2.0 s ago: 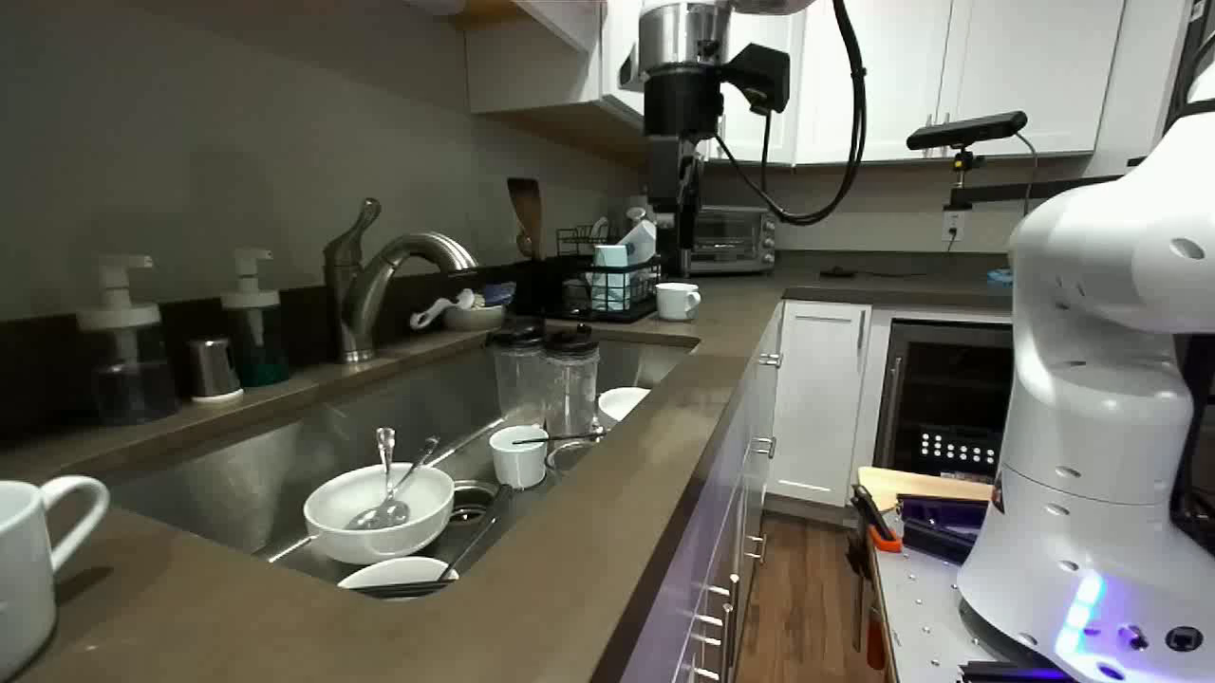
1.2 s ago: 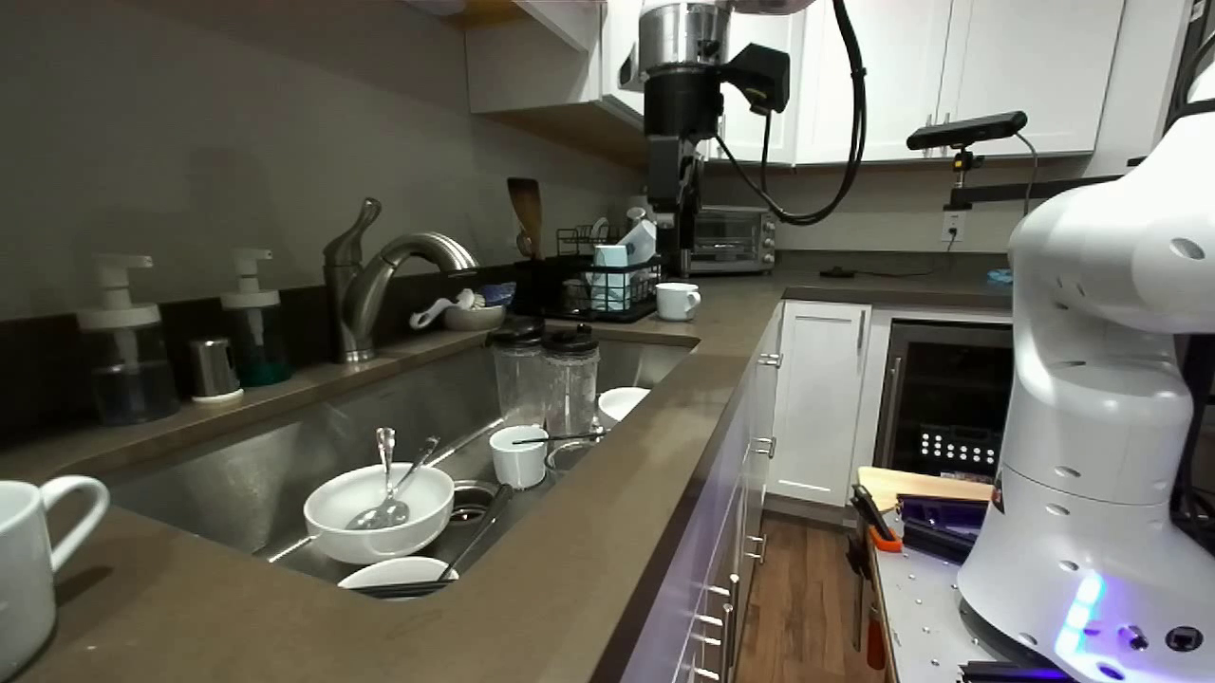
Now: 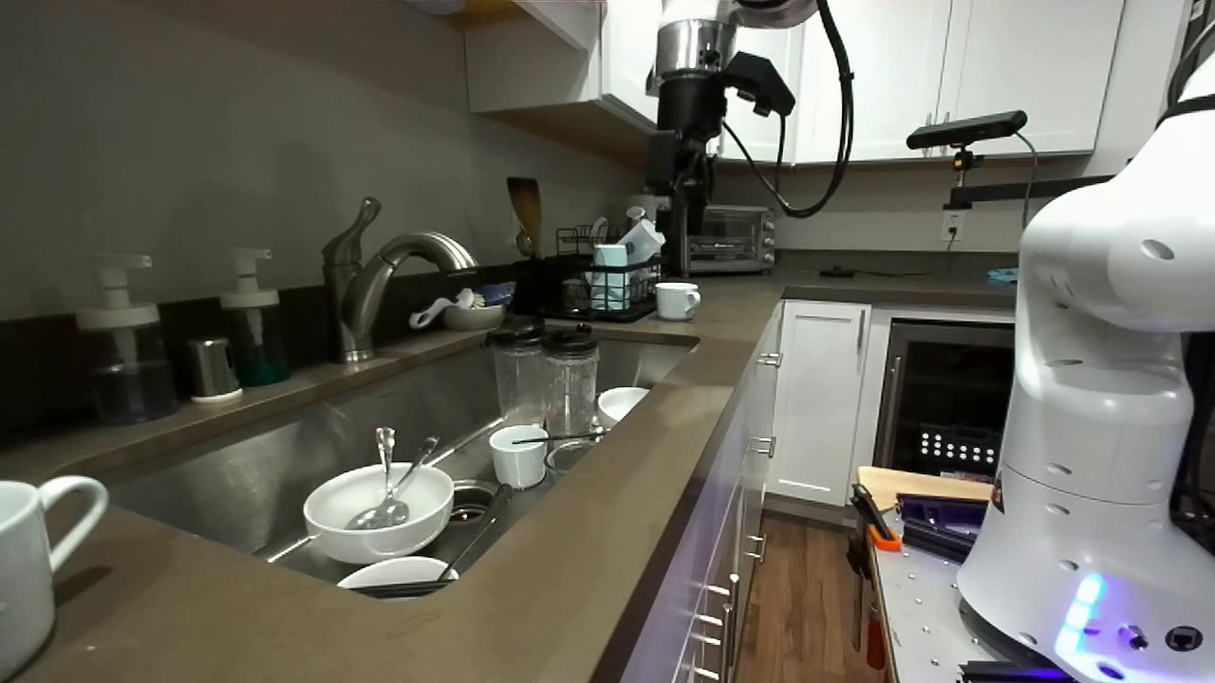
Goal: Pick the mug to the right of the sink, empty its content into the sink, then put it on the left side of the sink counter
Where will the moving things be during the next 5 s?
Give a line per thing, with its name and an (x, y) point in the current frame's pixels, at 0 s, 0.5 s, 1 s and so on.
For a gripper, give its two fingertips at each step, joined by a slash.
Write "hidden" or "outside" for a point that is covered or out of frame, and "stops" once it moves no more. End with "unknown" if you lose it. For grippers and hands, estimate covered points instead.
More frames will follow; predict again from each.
gripper: (694, 238)/(666, 236) (695, 234)/(660, 229) (699, 247)/(661, 245) (716, 263)/(675, 263) (725, 274)/(684, 275) (721, 274)/(681, 275) (704, 274)/(665, 276) (720, 275)/(682, 277) (721, 285)/(684, 286) (705, 294)/(672, 295) (708, 297)/(673, 299)

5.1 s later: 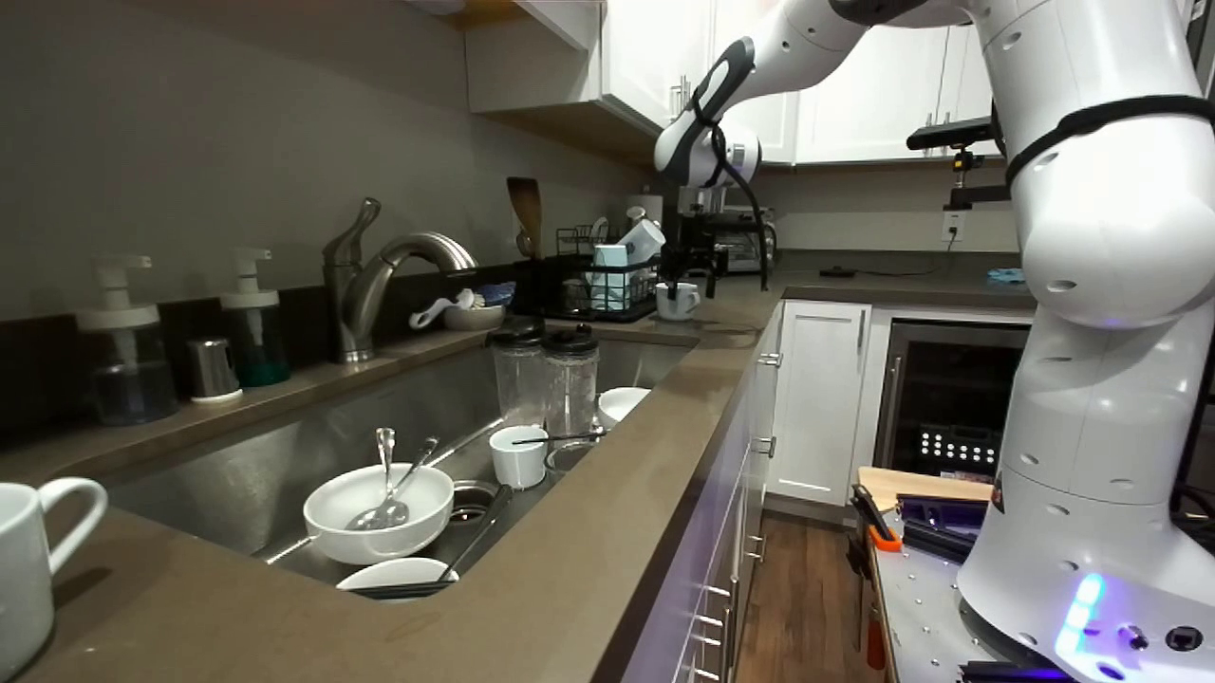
wide white mug: (676, 302) (676, 302) (674, 302) (672, 302) (672, 302) (672, 302) (672, 302) (676, 302) (684, 300) (691, 292) (690, 281)
gripper: (709, 298)/(674, 300) (700, 310)/(679, 312) (696, 311)/(680, 313) (691, 313)/(685, 314) (696, 312)/(683, 313) (701, 308)/(680, 309) (693, 309)/(686, 309) (695, 308)/(688, 309) (705, 309)/(699, 309) (711, 299)/(705, 299) (712, 284)/(706, 284)

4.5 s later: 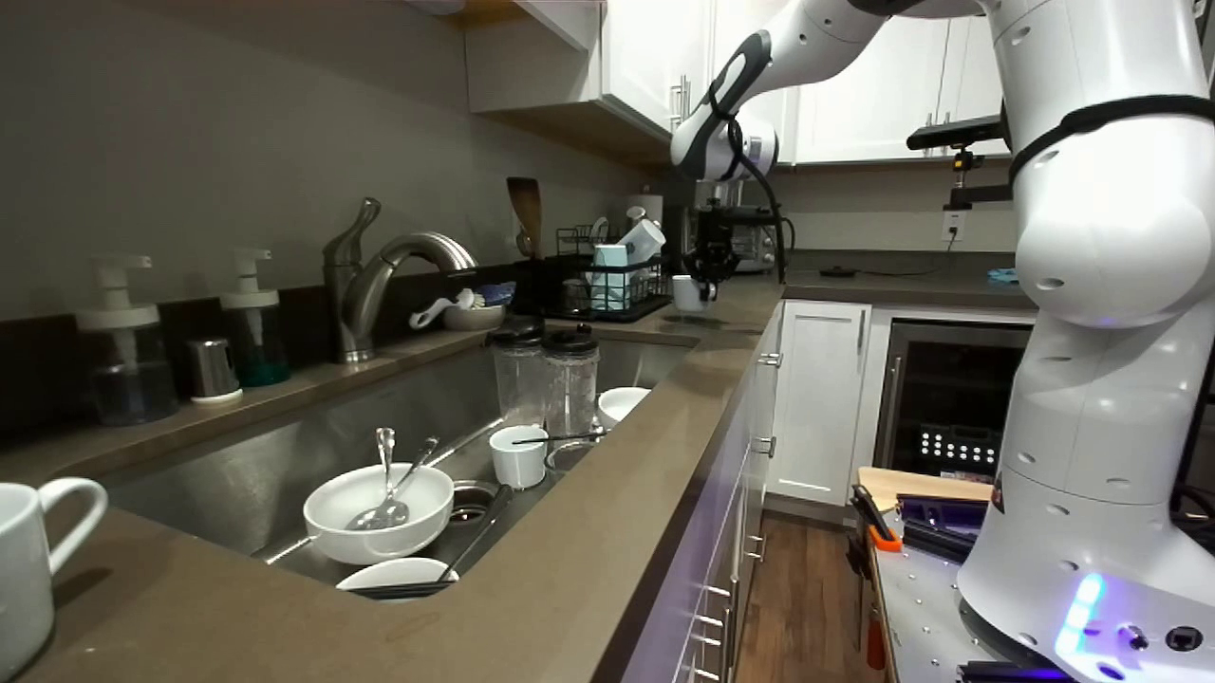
wide white mug: (691, 292) (690, 282) (689, 272) (687, 274) (686, 279) (677, 285) (662, 290) (647, 295) (645, 302) (642, 309) (626, 310)
gripper: (711, 300)/(705, 301) (712, 284)/(706, 285) (712, 276)/(706, 276) (710, 280)/(704, 280) (712, 284)/(707, 284) (708, 290)/(703, 291) (694, 295)/(690, 296) (680, 298)/(677, 300) (681, 305)/(678, 306) (678, 310)/(678, 312) (661, 307)/(663, 309)

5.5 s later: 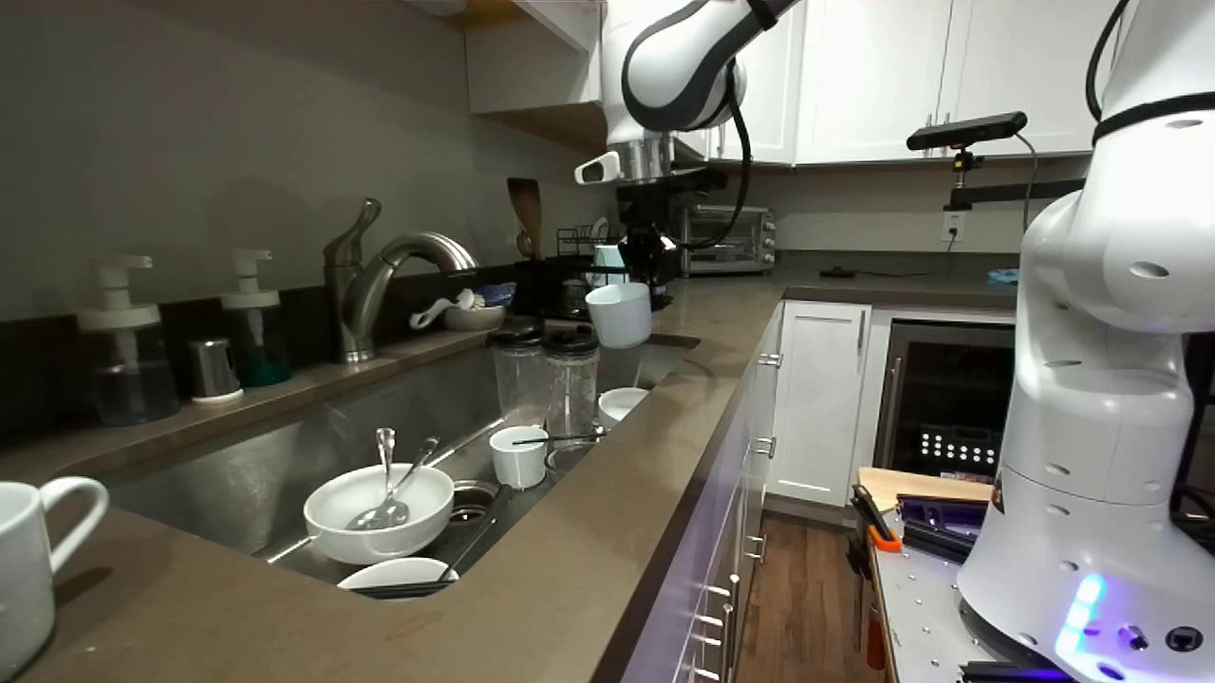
wide white mug: (621, 313) (614, 307) (594, 291) (581, 287) (582, 295) (586, 298) (581, 296) (570, 275) (559, 259) stops
gripper: (651, 308)/(656, 310) (639, 295)/(646, 297) (612, 275)/(619, 278) (603, 267)/(610, 272) (605, 275)/(611, 280) (609, 279)/(615, 284) (600, 268)/(608, 273) (585, 240)/(594, 245) (571, 219)/(580, 224) stops

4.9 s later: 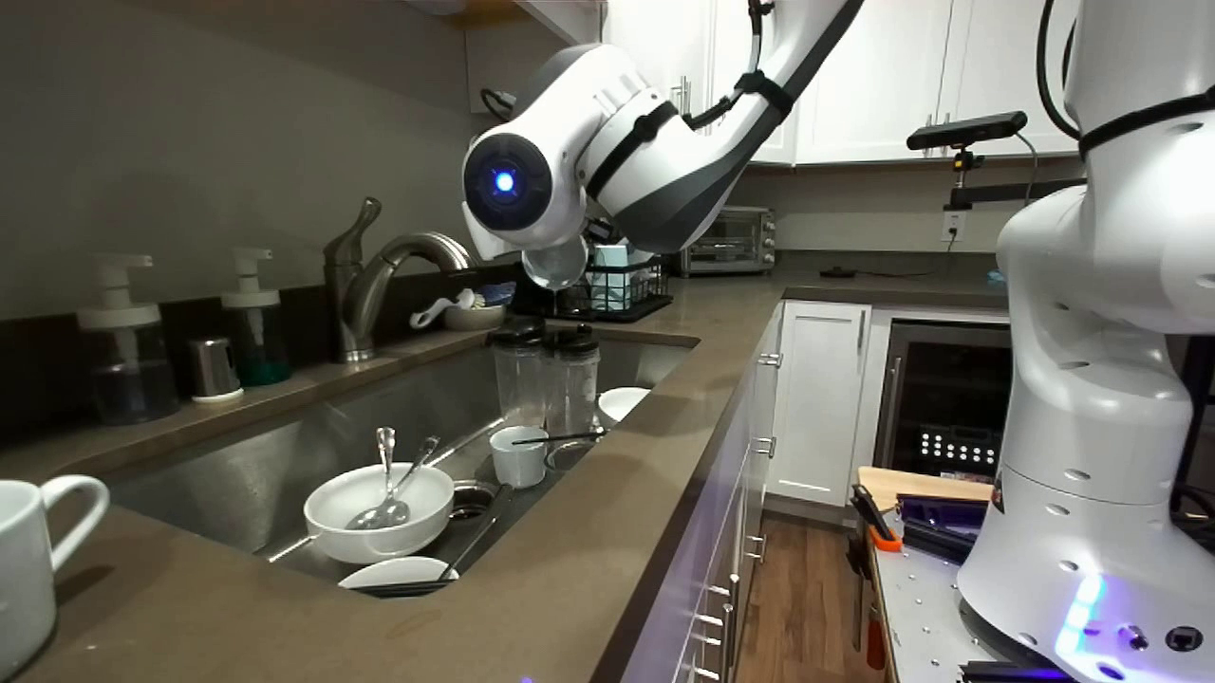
wide white mug: (556, 256) (556, 275) (542, 308) (500, 325) (453, 345) (430, 355) (421, 359) (423, 368) (423, 392) (361, 403) (300, 414)
gripper: (567, 215)/(576, 220) (567, 224)/(576, 228) (558, 269)/(567, 274) (519, 290)/(529, 296) (478, 314)/(489, 321) (450, 331)/(461, 339) (451, 332)/(462, 340) (454, 340)/(466, 348) (459, 365)/(471, 372) (423, 376)/(437, 383) (349, 371)/(365, 378)

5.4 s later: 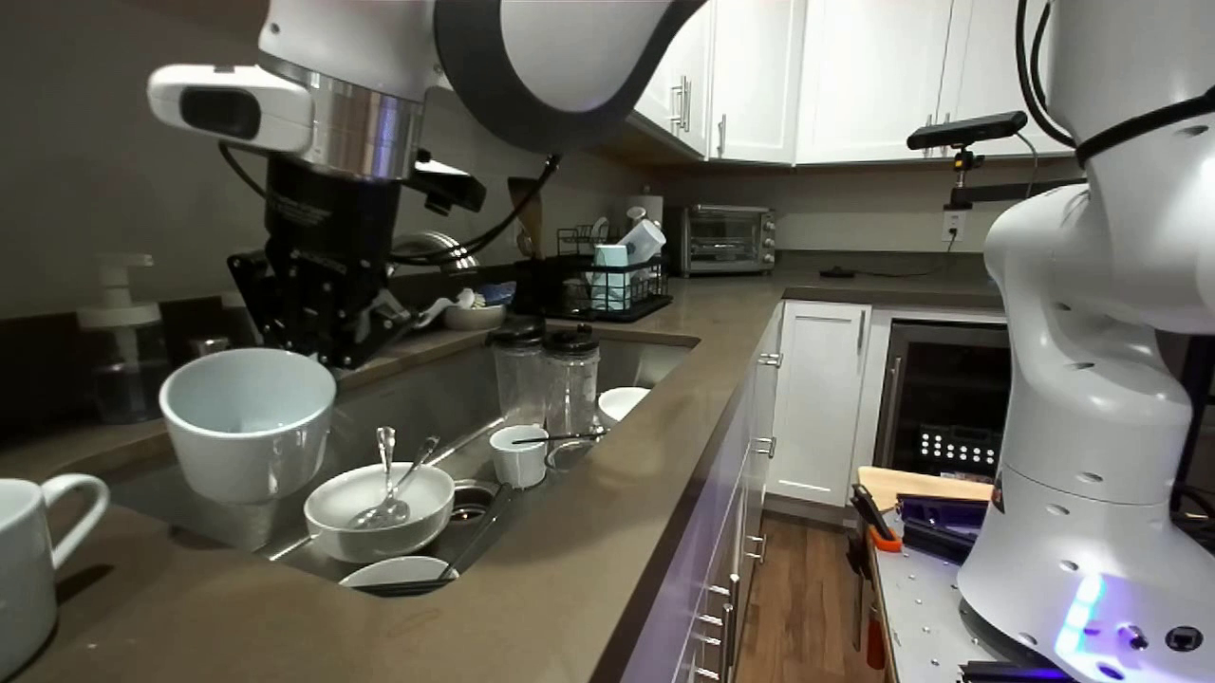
wide white mug: (251, 423) (224, 447) (198, 472) (170, 496) (140, 522) (109, 547) (83, 563) (66, 579) (60, 590) stops
gripper: (307, 392)/(324, 399) (304, 420)/(322, 427) (280, 423)/(299, 430) (257, 442)/(277, 449) (240, 474)/(259, 481) (225, 497)/(243, 505) (219, 504)/(237, 511) (207, 516)/(225, 522) (228, 558)/(276, 572) (209, 541)/(292, 571) (243, 468)/(319, 496)

